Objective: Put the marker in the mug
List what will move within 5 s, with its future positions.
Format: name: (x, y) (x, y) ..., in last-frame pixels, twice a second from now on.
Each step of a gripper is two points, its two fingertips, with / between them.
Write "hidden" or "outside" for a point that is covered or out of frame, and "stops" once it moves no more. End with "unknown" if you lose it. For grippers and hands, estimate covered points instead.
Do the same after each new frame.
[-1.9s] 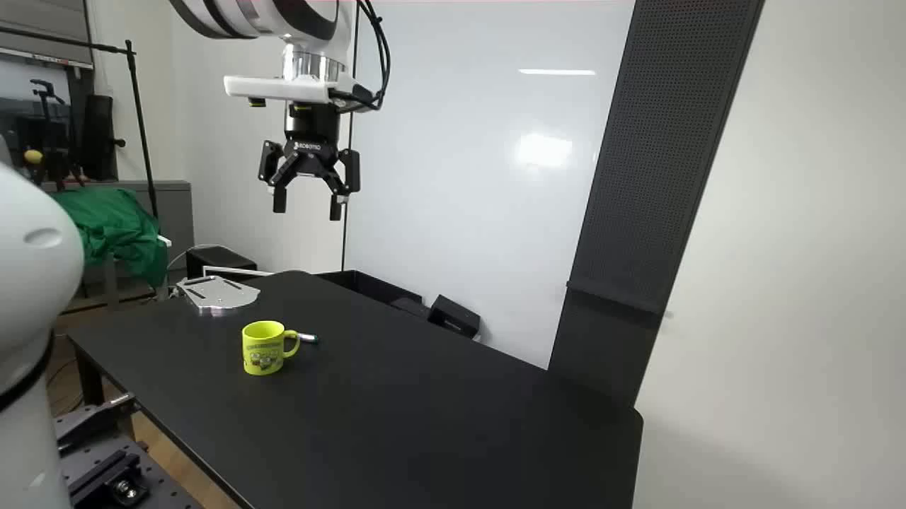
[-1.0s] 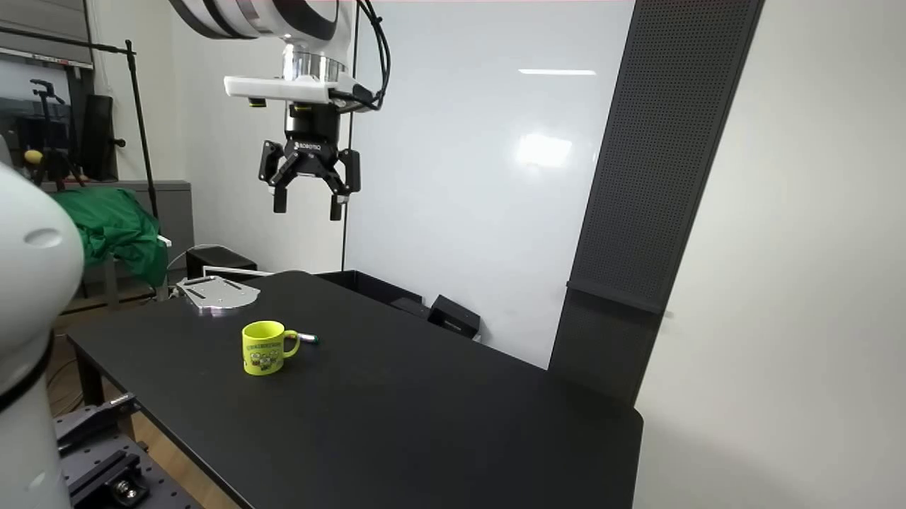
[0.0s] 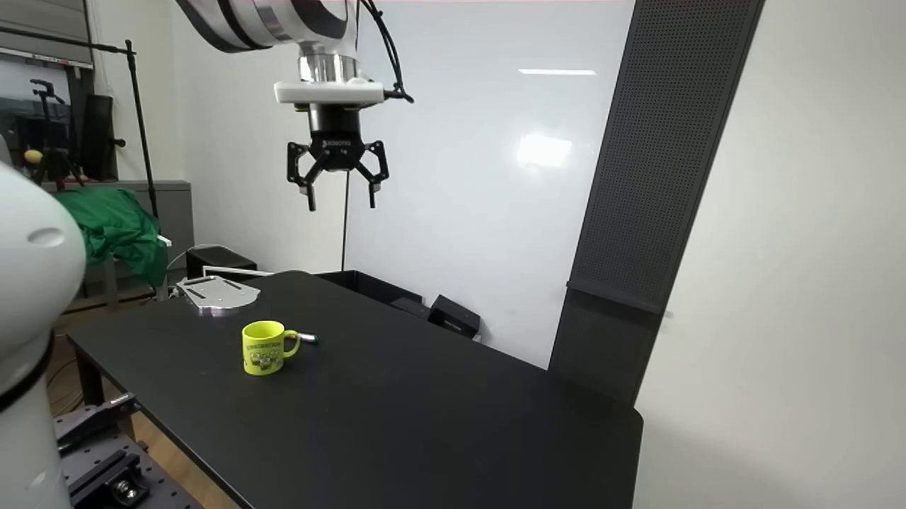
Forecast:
gripper: (371, 207)/(317, 210) (383, 194)/(338, 202) (361, 193)/(331, 202) (343, 196)/(321, 205) (343, 196)/(321, 205) (350, 203)/(332, 212) (343, 216)/(330, 226) (325, 242)/(314, 254) (325, 245)/(315, 257) (323, 258)/(313, 271) (321, 281)/(310, 296)

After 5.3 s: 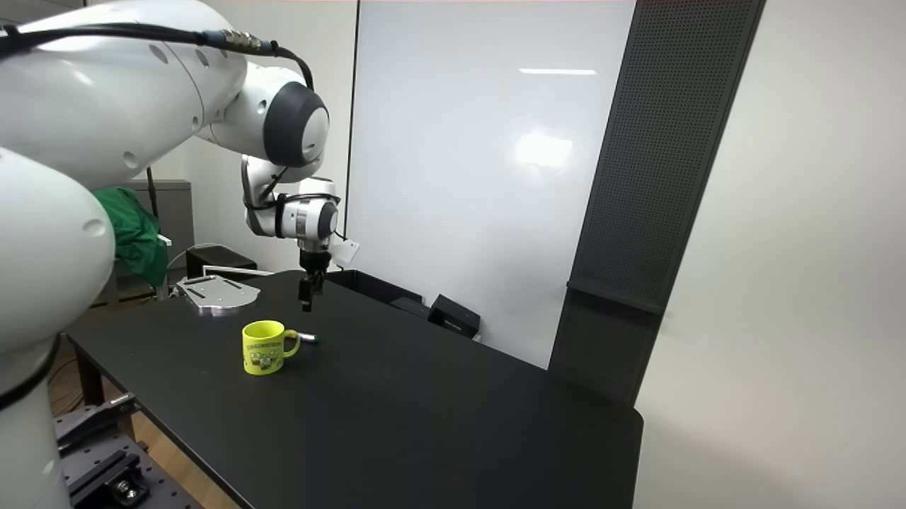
green-capped marker: (296, 336) (296, 336) (296, 336) (296, 336) (296, 336) (296, 336) (303, 333) (309, 320) (309, 306) (293, 292) (273, 281)
gripper: (318, 295)/(307, 310) (318, 298)/(307, 313) (309, 309)/(298, 324) (301, 322)/(291, 337) (303, 327)/(293, 341) (303, 333)/(297, 342) (308, 335)/(306, 338) (321, 324)/(319, 327) (317, 308)/(315, 311) (297, 293)/(295, 296) (279, 284)/(276, 287)

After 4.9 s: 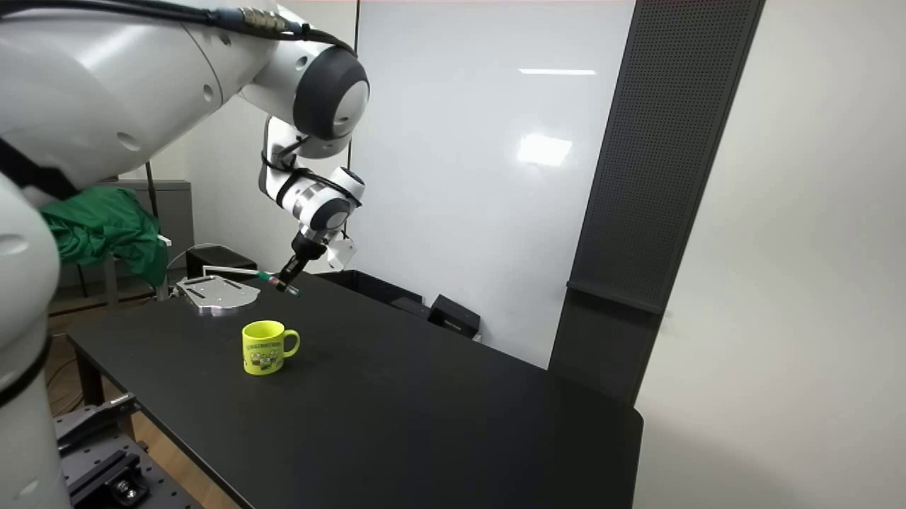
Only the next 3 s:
green-capped marker: (279, 283) (258, 275) (253, 284) (249, 295) (248, 310) (250, 331) (259, 344)
gripper: (284, 287)/(281, 290) (263, 279)/(259, 282) (259, 287)/(255, 290) (257, 298)/(252, 301) (251, 314)/(246, 317) (253, 319)/(240, 326) (261, 302)/(241, 315)

